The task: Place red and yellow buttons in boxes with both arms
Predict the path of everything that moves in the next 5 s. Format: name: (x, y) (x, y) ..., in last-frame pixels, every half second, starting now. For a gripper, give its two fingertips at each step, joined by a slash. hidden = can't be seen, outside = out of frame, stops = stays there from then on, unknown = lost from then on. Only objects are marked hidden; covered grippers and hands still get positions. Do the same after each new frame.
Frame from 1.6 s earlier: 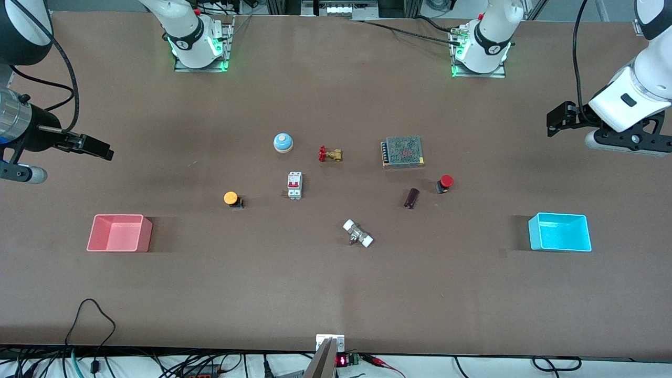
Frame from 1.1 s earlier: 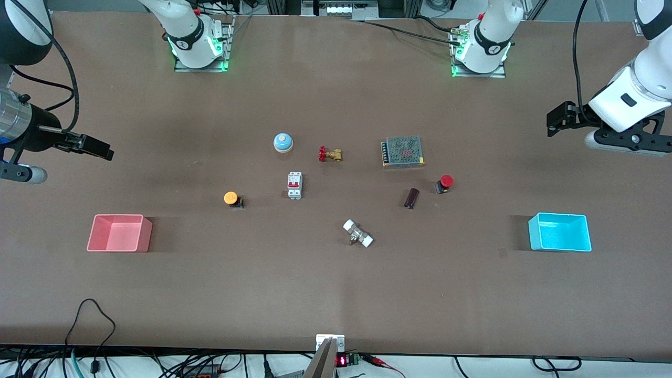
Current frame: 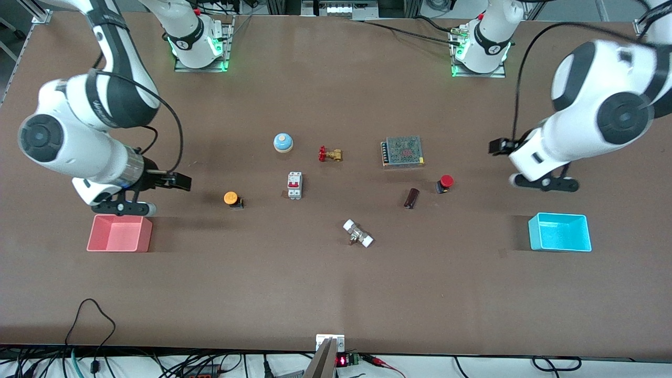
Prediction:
yellow push button: (233, 200) (233, 200) (233, 200) (233, 200) (233, 200) (233, 200) (233, 200) (233, 200) (216, 203) (169, 210) (121, 217)
red push button: (445, 184) hidden hidden hidden hidden hidden hidden hidden hidden hidden (569, 232)
robot's left gripper: (495, 152)/(531, 156) (451, 177)/(482, 177) (436, 181)/(464, 181) (431, 186)/(458, 186) (429, 187)/(454, 186) (436, 187)/(446, 187) (447, 188)/(458, 187) (485, 194)/(498, 194) (534, 214)/(547, 214) (558, 232)/(570, 233) (562, 235)/(574, 235)
robot's right gripper: (155, 185)/(187, 187) (193, 199)/(223, 200) (212, 205)/(241, 205) (221, 204)/(249, 204) (223, 199)/(251, 198) (222, 198)/(249, 197) (221, 199)/(247, 198) (226, 199)/(243, 199) (227, 201)/(239, 201) (169, 203)/(183, 202) (97, 211)/(112, 210)

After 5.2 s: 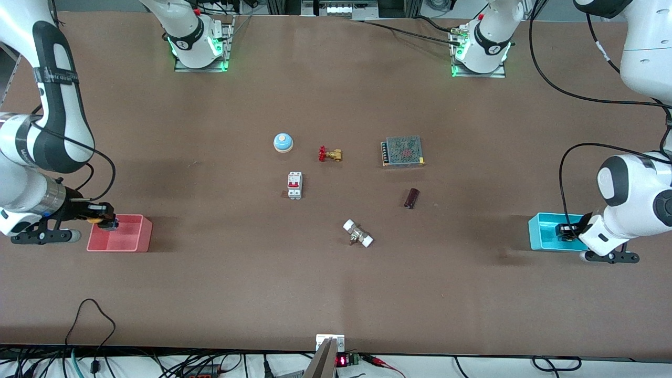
yellow push button: (101, 220) (108, 227) (113, 229) (118, 227) stops
robot's left gripper: (560, 235)/(571, 235) (555, 234)/(566, 234) (552, 234)/(563, 234) (547, 233)/(566, 233) (547, 233)/(576, 234) (560, 223)/(593, 224) (555, 188)/(596, 193) (570, 169)/(611, 172) (563, 158)/(607, 161) (564, 140)/(607, 145) (563, 141)/(606, 147)
robot's right gripper: (99, 219)/(112, 218) (107, 228)/(119, 228) (112, 226)/(125, 226) (117, 225)/(129, 225) (117, 227)/(129, 227) (113, 228)/(133, 228) (105, 229)/(134, 228) (83, 219)/(115, 217) (52, 183)/(89, 180) (68, 156)/(105, 153) (71, 155)/(108, 153)

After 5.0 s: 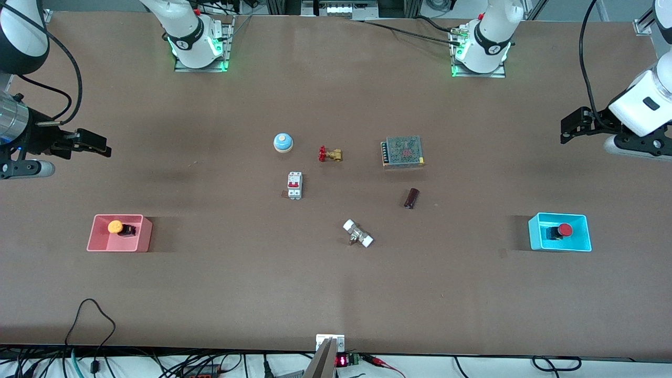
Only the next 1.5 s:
robot's right gripper: (71, 155)/(108, 153) (73, 154)/(110, 152) (66, 148)/(104, 147) (63, 141)/(102, 140)

